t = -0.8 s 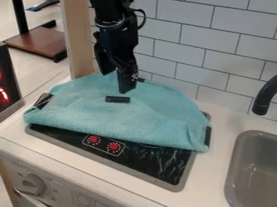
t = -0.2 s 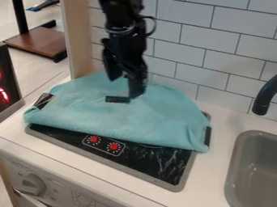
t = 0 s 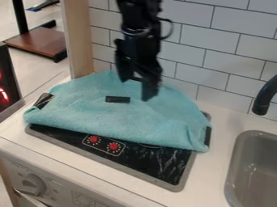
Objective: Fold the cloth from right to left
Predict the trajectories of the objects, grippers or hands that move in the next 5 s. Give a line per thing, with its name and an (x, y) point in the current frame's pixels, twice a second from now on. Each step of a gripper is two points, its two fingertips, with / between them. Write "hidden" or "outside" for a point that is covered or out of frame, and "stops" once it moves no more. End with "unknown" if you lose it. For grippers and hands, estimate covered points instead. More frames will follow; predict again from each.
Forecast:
turquoise cloth: (122, 111) (122, 111) (122, 111) (122, 111) (122, 111) (123, 111) (124, 108) (112, 108) (108, 108) (104, 108) (103, 111)
black robot gripper: (123, 82)/(145, 100) (157, 90)/(182, 112) (180, 108)/(201, 134) (196, 127)/(218, 153) (202, 135)/(215, 153) (206, 137)/(213, 146) (211, 127)/(215, 130) (185, 105)/(189, 108) (147, 98)/(151, 100) (115, 102)/(119, 104) (109, 121)/(112, 123)

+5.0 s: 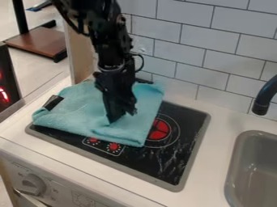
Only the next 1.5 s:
black robot gripper: (109, 121)/(112, 123) (107, 119)/(113, 123) (102, 104)/(116, 114) (98, 89)/(119, 105)

